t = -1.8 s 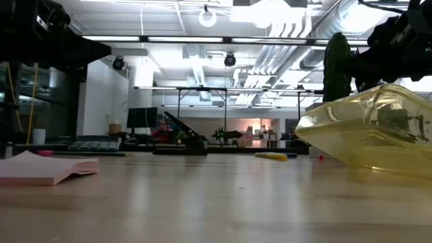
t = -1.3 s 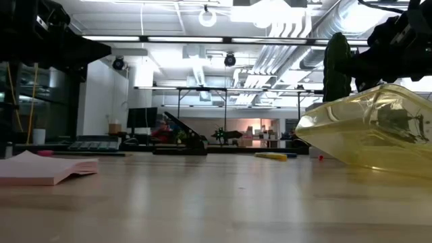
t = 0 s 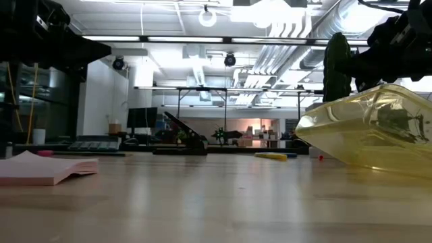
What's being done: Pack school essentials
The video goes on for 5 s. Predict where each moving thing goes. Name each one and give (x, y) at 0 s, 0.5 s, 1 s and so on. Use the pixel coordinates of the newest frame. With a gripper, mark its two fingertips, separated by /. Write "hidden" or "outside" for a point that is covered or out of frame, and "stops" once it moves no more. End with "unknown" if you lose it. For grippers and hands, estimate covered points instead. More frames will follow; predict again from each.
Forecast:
robot's left gripper: (111, 39)/(111, 39) (112, 36)/(112, 36) outside outside outside outside outside (49, 50)/(27, 33) (0, 111)/outside outside outside
robot's right gripper: (334, 69)/(334, 69) (334, 70)/(334, 70) (334, 69)/(334, 69) (334, 69)/(334, 69) (342, 6)/(342, 6) outside outside outside outside outside outside

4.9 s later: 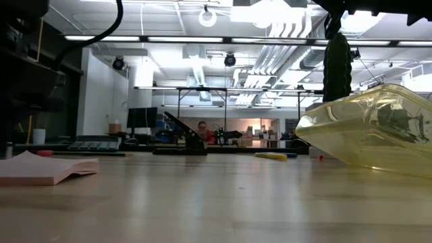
robot's left gripper: outside outside outside (26, 52)/(26, 52) outside outside outside outside outside outside outside
robot's right gripper: outside outside outside outside outside outside outside outside (300, 0)/(300, 0) (300, 2)/(300, 2) (299, 5)/(299, 6)

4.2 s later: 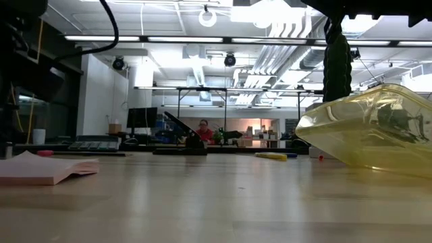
red-handled scissors: hidden hidden hidden hidden hidden (179, 3) (192, 3) hidden hidden hidden hidden
robot's left gripper: outside outside outside (86, 28)/(86, 28) outside outside outside outside outside outside outside
robot's right gripper: (300, 1)/(300, 1) (299, 4)/(299, 4) (299, 5)/(299, 5) (298, 5)/(298, 5) outside outside outside outside outside outside outside

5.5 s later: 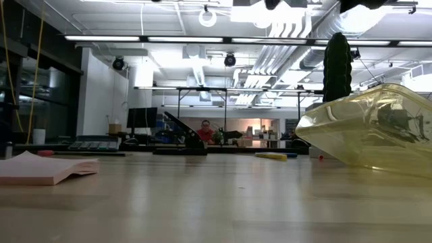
translucent yellow pencil case: (378, 131) (378, 131) (378, 131) (378, 131) (378, 131) (375, 134) (372, 138) (368, 144) (366, 152) stops
red-handled scissors: hidden hidden (285, 2) hidden (313, 31) (328, 70) (343, 108) (342, 133) (342, 153) (343, 161) (343, 161)
robot's right gripper: outside outside outside outside (310, 43)/(310, 44) (371, 92)/(371, 92) (342, 115)/(342, 115) (322, 135)/(324, 136) (328, 135)/(336, 139) (302, 60)/(313, 79) outside

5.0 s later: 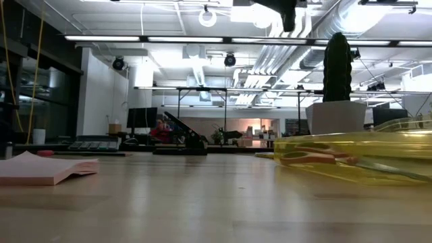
dark pencil with pink eraser cap: (84, 154) (84, 154) (84, 154) (84, 154) (84, 154) (86, 153) (89, 151) (115, 106) (156, 33) (175, 5) (192, 4)
robot's left gripper: outside outside (153, 20)/(155, 13) (111, 117)/(112, 115) (94, 146)/(93, 146) (93, 148)/(91, 149) (92, 148)/(92, 148) (151, 81)/(151, 81) outside outside outside
robot's right gripper: outside outside outside outside outside outside outside outside outside outside/(247, 0) outside/(225, 7)

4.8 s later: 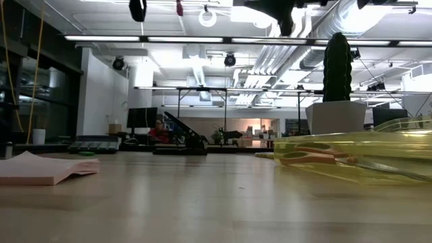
dark pencil with pink eraser cap: (179, 4) (212, 5) (217, 5) (226, 5) (242, 4) (258, 4) (273, 4) (284, 3) (290, 2) (304, 2) (341, 19)
robot's right gripper: outside/(242, 8) outside/(206, 10) outside outside outside outside outside outside outside outside (329, 35)/(329, 35)

